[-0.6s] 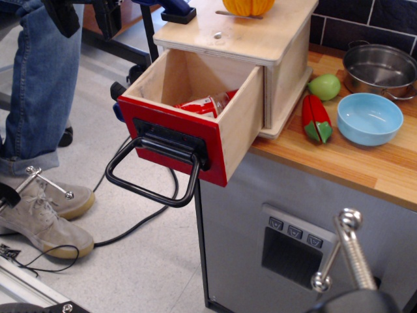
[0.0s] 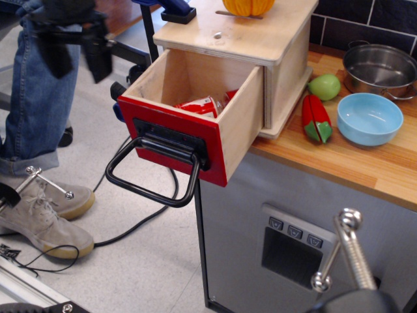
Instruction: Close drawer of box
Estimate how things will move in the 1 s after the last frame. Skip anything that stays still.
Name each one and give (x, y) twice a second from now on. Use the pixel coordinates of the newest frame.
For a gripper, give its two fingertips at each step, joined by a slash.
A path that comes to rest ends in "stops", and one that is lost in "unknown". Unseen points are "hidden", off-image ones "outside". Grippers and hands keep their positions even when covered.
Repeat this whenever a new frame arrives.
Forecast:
black robot gripper: (61, 76)/(101, 81) (34, 115)/(77, 120) (88, 128)/(135, 132)

